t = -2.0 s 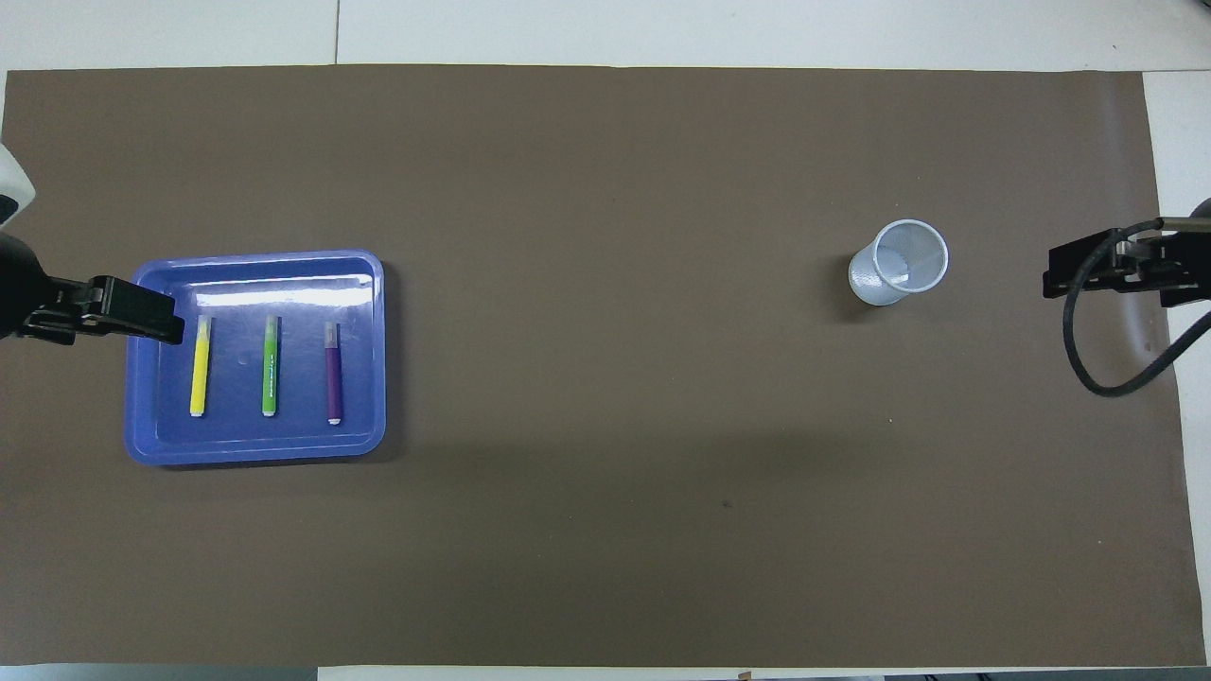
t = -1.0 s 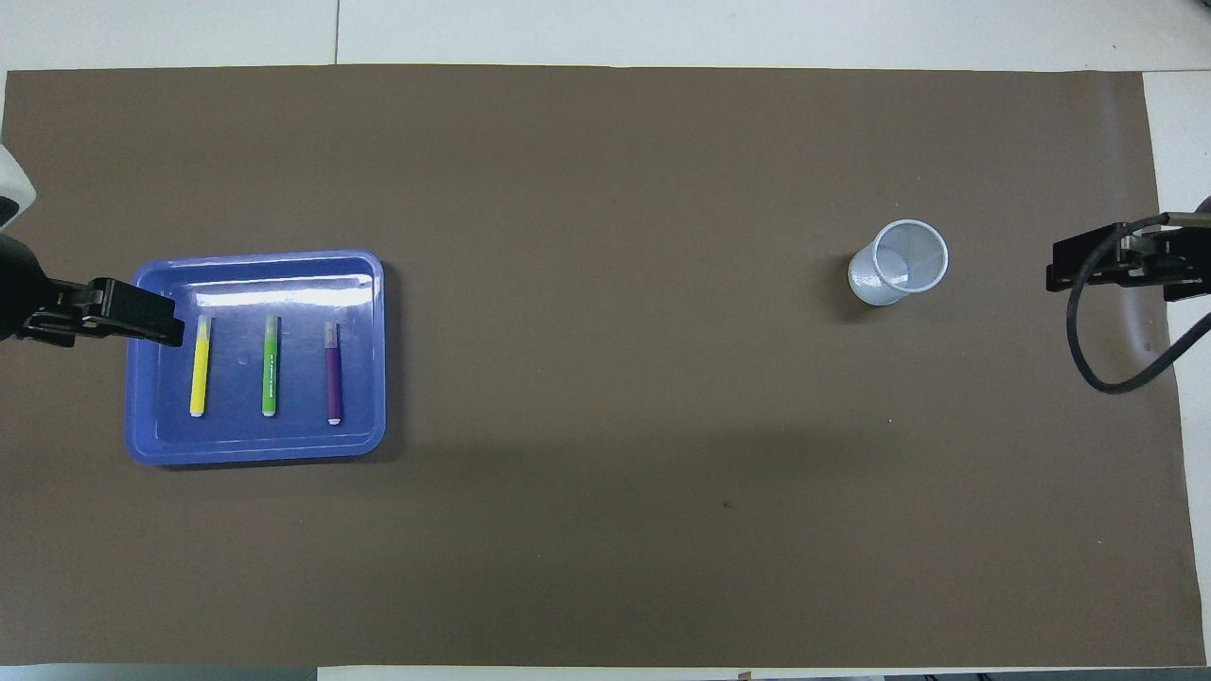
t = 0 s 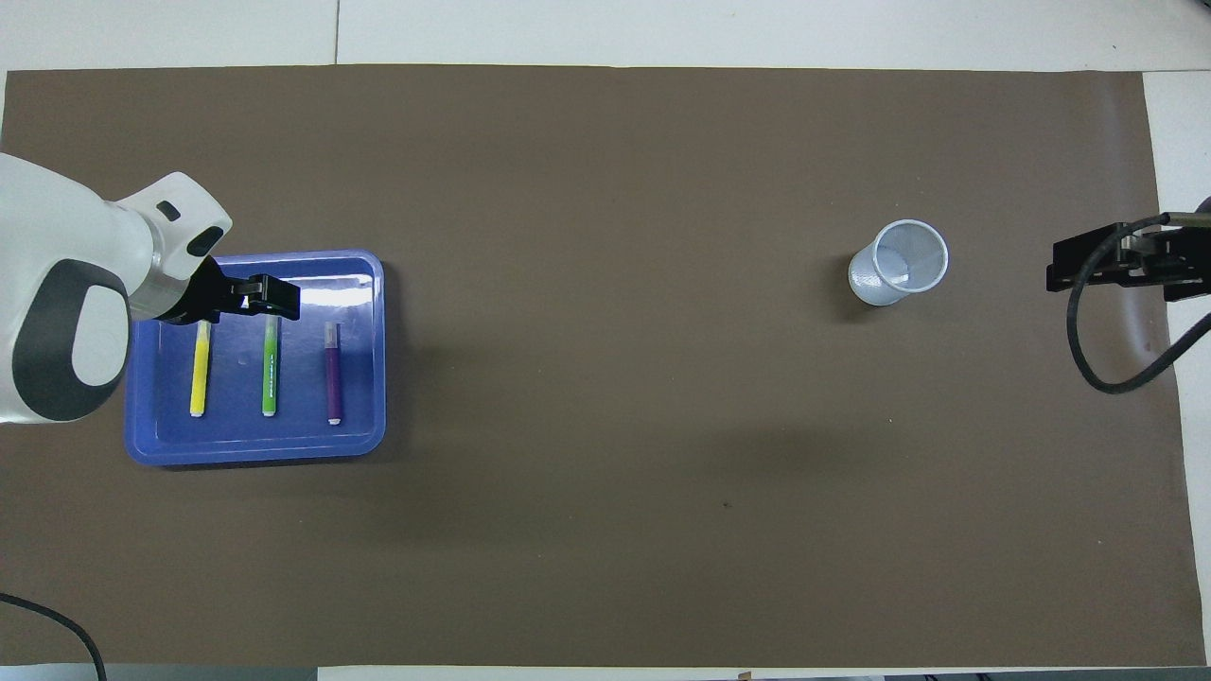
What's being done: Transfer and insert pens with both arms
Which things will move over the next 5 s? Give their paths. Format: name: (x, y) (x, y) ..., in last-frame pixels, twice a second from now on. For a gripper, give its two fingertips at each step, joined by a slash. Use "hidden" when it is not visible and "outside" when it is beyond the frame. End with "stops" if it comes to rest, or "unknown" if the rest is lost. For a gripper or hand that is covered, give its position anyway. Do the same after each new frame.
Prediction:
purple pen: (333, 373) (333, 373) (333, 373) (333, 373) (331, 373) (326, 373) (325, 369) (339, 316) (437, 275) (589, 274) (656, 292)
robot's left gripper: (292, 310)/(218, 314) (313, 311)/(244, 315) (332, 317)/(271, 322) (338, 324)/(283, 329) (342, 331)/(301, 336) (328, 334)/(317, 336) (326, 320)/(315, 322) (327, 261)/(316, 269) (434, 242)/(429, 258) (564, 267)/(563, 284) (632, 298)/(634, 315)
robot's right gripper: (1164, 287)/(1053, 279) (1164, 288)/(1054, 279) (1164, 288)/(1054, 280) (1167, 288)/(1057, 279) (1179, 289)/(1069, 279) (1179, 290)/(1069, 279) (1179, 290)/(1068, 279) (1171, 290)/(1061, 279) (1057, 271)/(965, 232) (884, 248)/(831, 157) (775, 283)/(722, 191)

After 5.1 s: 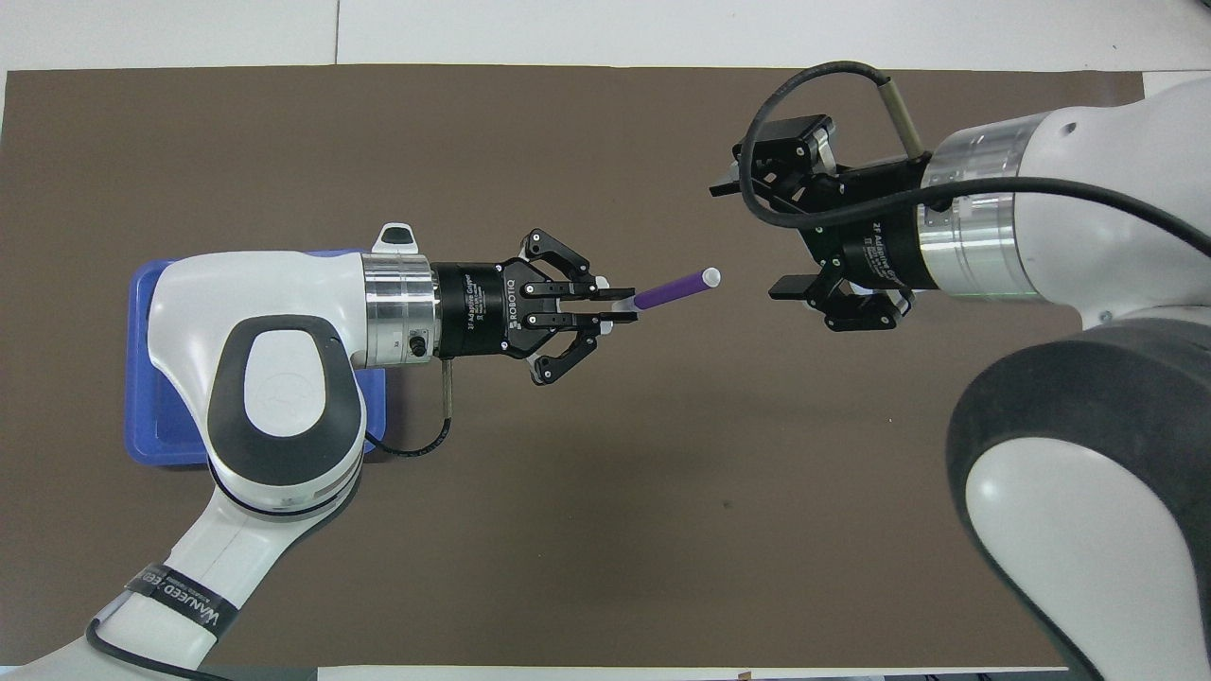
purple pen: (662, 295) (657, 295) (655, 295) (657, 294) (661, 293) (714, 294) (863, 301) (915, 291) (928, 274) (924, 276) (917, 281)
robot's left gripper: (631, 297)/(632, 314) (625, 300)/(627, 316) (624, 299)/(626, 315) (627, 298)/(629, 315) (625, 296)/(628, 312) (608, 259)/(624, 335) (526, 260)/(522, 349) (426, 273)/(385, 346) (265, 280)/(198, 318) (257, 299)/(184, 302) (283, 326)/(215, 324)
robot's right gripper: (775, 285)/(722, 193) (741, 319)/(683, 236) (716, 313)/(674, 258) (710, 295)/(678, 252) (703, 285)/(691, 268) (734, 277)/(720, 263) (898, 283)/(880, 279) (990, 258)/(971, 260) (964, 244)/(947, 247) (956, 254)/(940, 256) (946, 266)/(930, 268)

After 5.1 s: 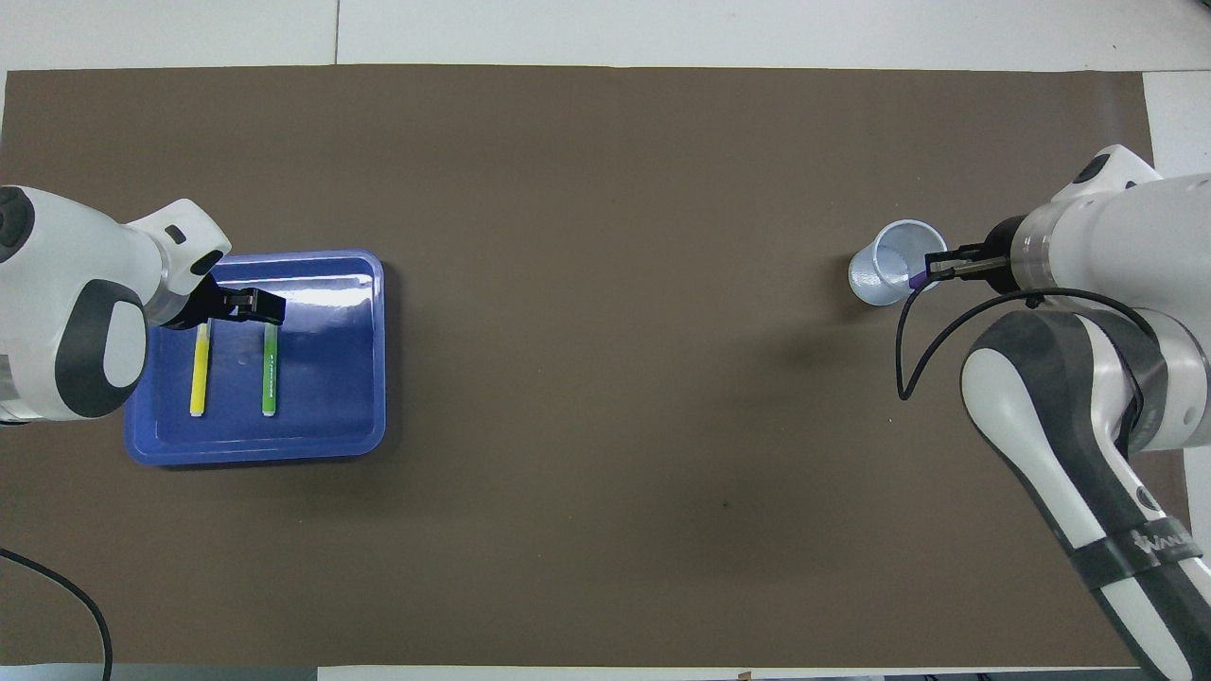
green pen: (271, 365) (271, 365) (270, 365) (269, 363) (273, 353) (342, 267) (415, 246) (596, 295) (620, 306) (652, 320) (652, 319)
robot's left gripper: (285, 330)/(218, 328) (294, 351)/(238, 350) (287, 350)/(255, 350) (278, 350)/(266, 350) (272, 308)/(260, 311) (341, 239)/(333, 251) (453, 234)/(449, 251) (592, 292)/(593, 310) (629, 310)/(632, 327) (640, 317)/(644, 333) (639, 315)/(643, 332)
robot's right gripper: (944, 268)/(928, 270) (936, 273)/(920, 275) (931, 277)/(910, 280) (978, 252)/(904, 262) (1068, 253)/(973, 256) (1126, 288)/(1021, 288) (1138, 289)/(1032, 289) (1034, 265)/(940, 245) (865, 273)/(770, 238) (775, 262)/(683, 230) (730, 280)/(643, 255)

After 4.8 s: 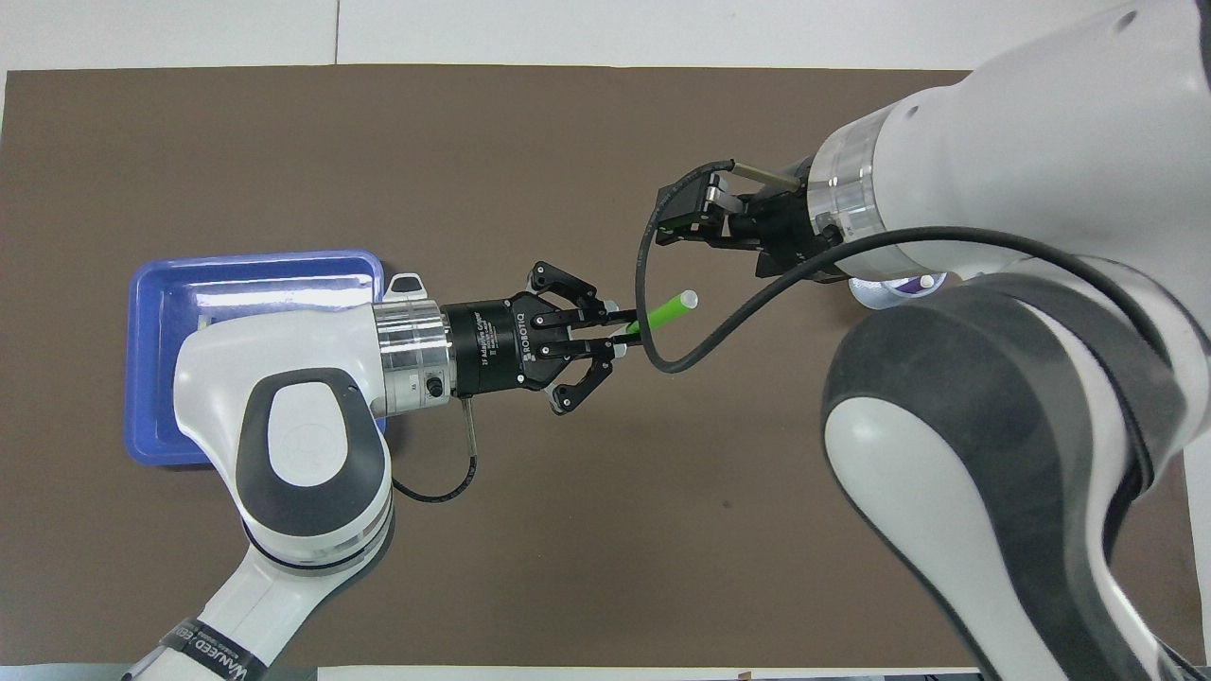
green pen: (655, 320) (650, 317) (650, 316) (653, 317) (657, 317) (736, 289) (867, 250) (916, 237) (932, 254) (922, 262) (915, 265)
robot's left gripper: (641, 317)/(645, 334) (638, 315)/(642, 331) (641, 317)/(645, 333) (641, 318)/(646, 334) (644, 313)/(651, 336) (620, 288)/(647, 374) (556, 295)/(562, 380) (408, 307)/(383, 381) (263, 299)/(209, 350) (213, 297)/(141, 309) (236, 317)/(174, 317)
robot's right gripper: (742, 271)/(653, 244) (726, 283)/(646, 260) (724, 299)/(647, 279) (688, 294)/(672, 290) (690, 291)/(674, 287) (784, 254)/(768, 253) (932, 210)/(917, 215) (952, 207)/(938, 214) (967, 228)/(954, 234) (949, 238)/(937, 244) (944, 240)/(933, 245)

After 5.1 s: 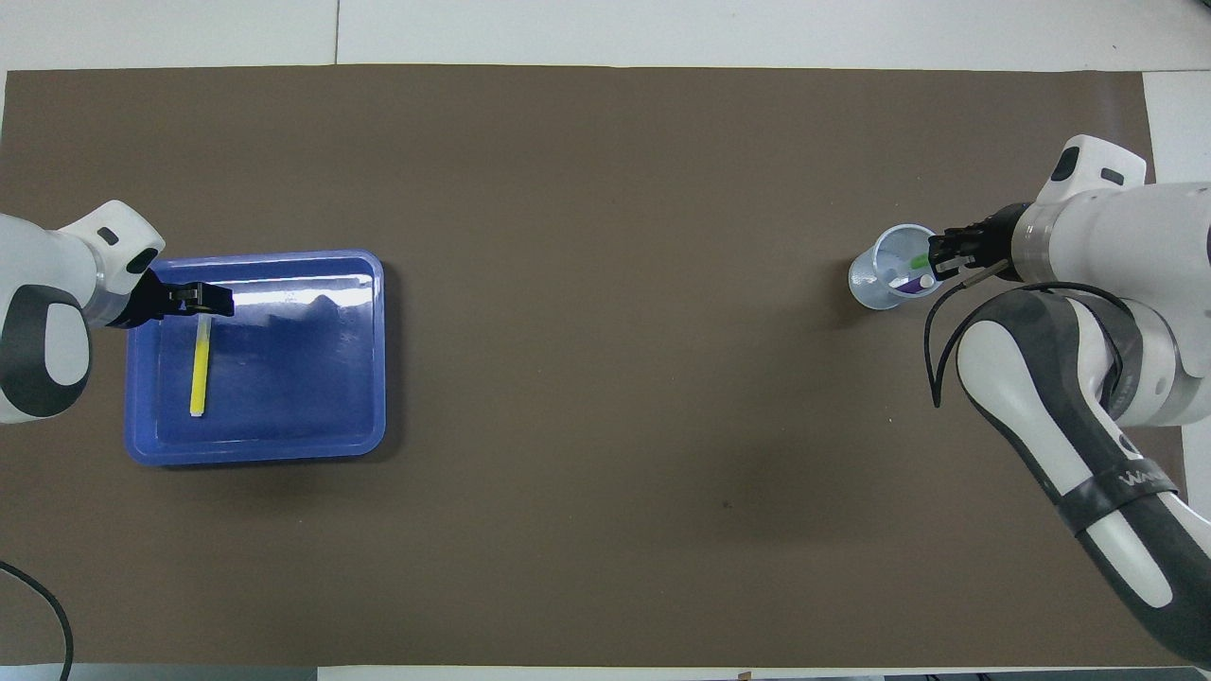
yellow pen: (201, 365) (201, 365) (201, 365) (204, 365) (195, 347) (202, 327) (389, 278) (517, 279) (606, 310) (661, 330) (668, 327)
robot's left gripper: (239, 321)/(178, 320) (243, 342)/(183, 341) (231, 346)/(189, 346) (213, 342)/(201, 342) (190, 322)/(178, 322) (235, 277)/(224, 285) (383, 255)/(377, 270) (507, 268)/(504, 285) (623, 320)/(625, 336) (646, 331)/(648, 347) (648, 327)/(652, 343)
robot's right gripper: (945, 240)/(933, 246) (947, 245)/(935, 251) (962, 239)/(924, 257) (1003, 211)/(929, 236) (1070, 240)/(981, 245) (1135, 273)/(1033, 271) (1128, 270)/(1024, 269) (916, 310)/(820, 291) (821, 328)/(738, 278) (765, 347)/(681, 298) (747, 335)/(675, 291)

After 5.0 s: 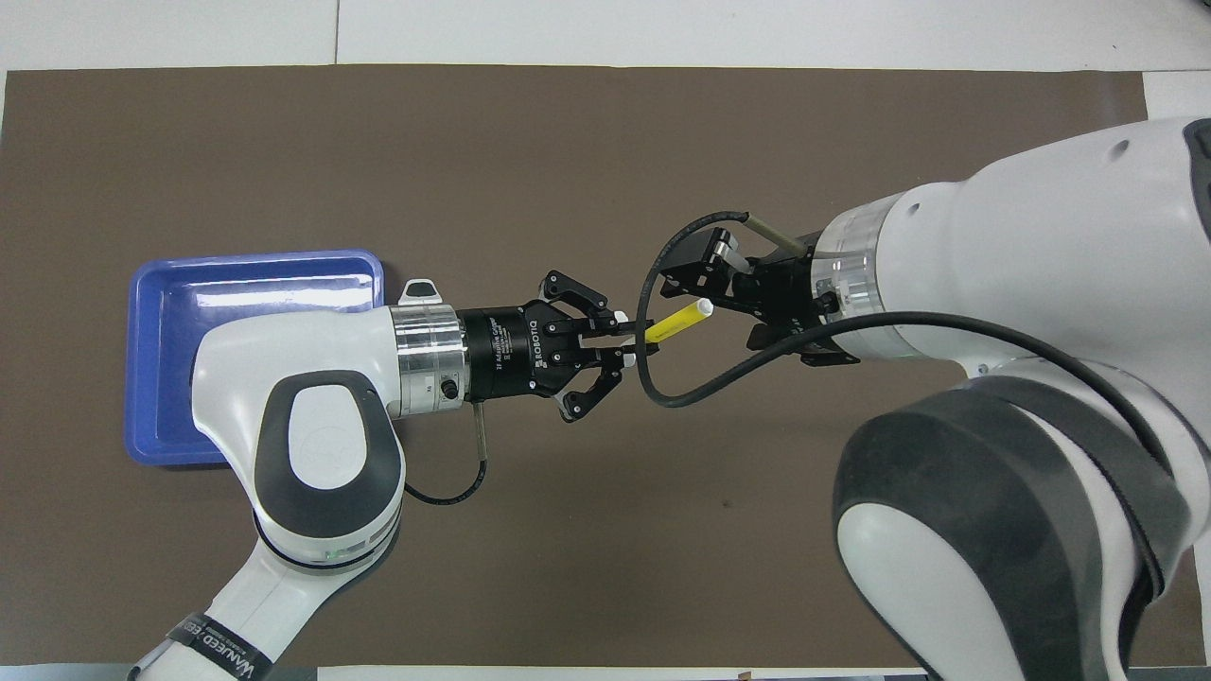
yellow pen: (668, 327) (670, 331) (672, 329) (735, 314) (895, 264) (914, 243) (902, 240) (892, 247) (891, 252) (894, 247) (897, 244)
robot's left gripper: (648, 327)/(652, 343) (653, 331)/(656, 347) (652, 319)/(661, 357) (605, 280)/(629, 366) (452, 275)/(440, 359) (345, 245)/(296, 316) (173, 269)/(69, 293) (111, 300)/outside (179, 309)/(69, 301) (162, 302)/(52, 298) (177, 306)/(71, 302)
robot's right gripper: (747, 335)/(675, 291) (710, 319)/(695, 310) (713, 319)/(697, 310) (772, 300)/(755, 294) (947, 242)/(930, 244) (954, 219)/(940, 222) (934, 219)/(920, 223) (924, 229)/(911, 233) (922, 234)/(906, 239) (966, 204)/(895, 225) (1072, 209)/(982, 220)

